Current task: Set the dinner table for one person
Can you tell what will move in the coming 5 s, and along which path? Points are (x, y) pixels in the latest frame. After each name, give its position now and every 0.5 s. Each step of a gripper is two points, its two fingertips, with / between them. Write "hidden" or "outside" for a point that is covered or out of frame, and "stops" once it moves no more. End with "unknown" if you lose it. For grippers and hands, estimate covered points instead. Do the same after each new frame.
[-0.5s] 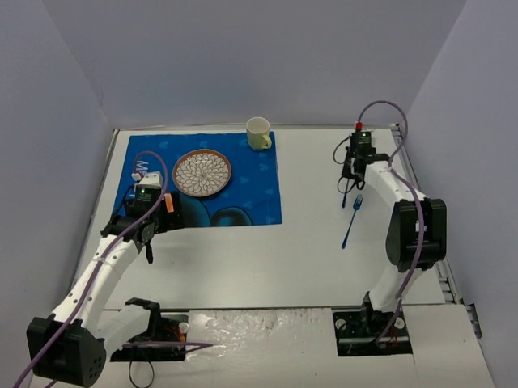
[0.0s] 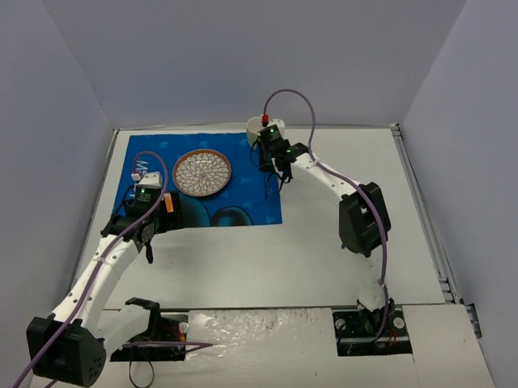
blue spoon: (265, 173) (258, 179) (251, 186) stops
blue fork: (352, 220) (352, 220) (352, 220) (352, 220) (352, 220) (352, 220) (352, 220) (352, 220) hidden hidden (298, 234)
robot's left gripper: (147, 225)/(178, 220) (146, 225)/(178, 220) (146, 225)/(178, 220) (147, 225)/(178, 220) (183, 207)/(214, 205) (263, 199)/(292, 202) (315, 216)/(339, 225) (331, 218)/(352, 229) (341, 217)/(351, 222) (310, 230)/(311, 230) (296, 230)/(304, 234)
robot's right gripper: (264, 165)/(266, 165) (251, 176)/(252, 176) (250, 184)/(252, 184) (248, 182)/(257, 182) (288, 157)/(319, 160) (363, 161)/(399, 175) (366, 173)/(401, 186) (358, 178)/(392, 189) (354, 184)/(388, 193) stops

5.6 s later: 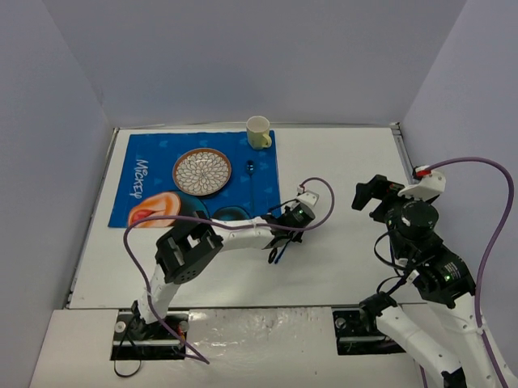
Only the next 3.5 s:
blue fork: (291, 238) (224, 188) (146, 180) (151, 179) (151, 181) (151, 184) (152, 187) (153, 189)
robot's left gripper: (295, 230)/(296, 231) (217, 170)/(219, 171) (148, 172)/(150, 172) (154, 173)/(155, 173) (153, 175)/(155, 175) (153, 180)/(157, 180) (121, 159)/(148, 155) (65, 191)/(105, 175)
robot's right gripper: (357, 184)/(392, 193) (354, 171)/(391, 179) (336, 169)/(372, 173) (330, 170)/(366, 172) (330, 171)/(365, 174) (332, 175)/(367, 179) (348, 169)/(386, 172) (396, 178)/(438, 185)

